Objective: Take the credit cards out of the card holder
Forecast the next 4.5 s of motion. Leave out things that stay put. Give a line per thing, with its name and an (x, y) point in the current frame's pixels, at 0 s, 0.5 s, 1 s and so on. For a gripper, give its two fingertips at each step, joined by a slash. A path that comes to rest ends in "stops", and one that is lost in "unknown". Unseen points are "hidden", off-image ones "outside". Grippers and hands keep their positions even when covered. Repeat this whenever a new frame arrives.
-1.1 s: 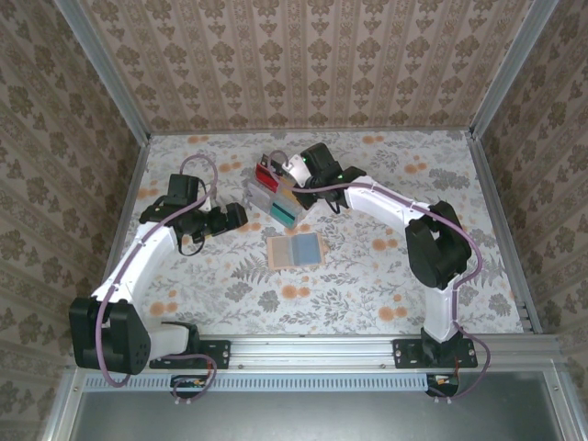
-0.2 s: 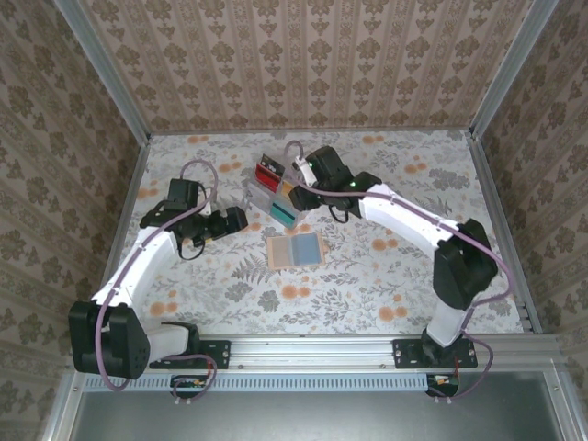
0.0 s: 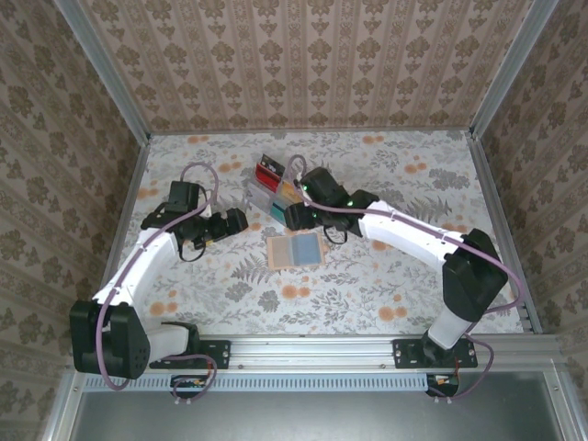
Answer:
robot's left gripper: (216, 236)/(243, 225) (216, 237)/(242, 224) (214, 237)/(240, 223) (212, 236)/(238, 222) (185, 211)/(214, 195) (161, 207)/(194, 197) (167, 211)/(199, 206) (175, 214)/(207, 212) stops
robot's right gripper: (290, 217)/(307, 212) (280, 248)/(300, 245) (284, 252)/(303, 248) (290, 250)/(302, 248) (288, 199)/(319, 195) (396, 182)/(433, 187) (405, 206)/(439, 209) (396, 203)/(429, 204) stops

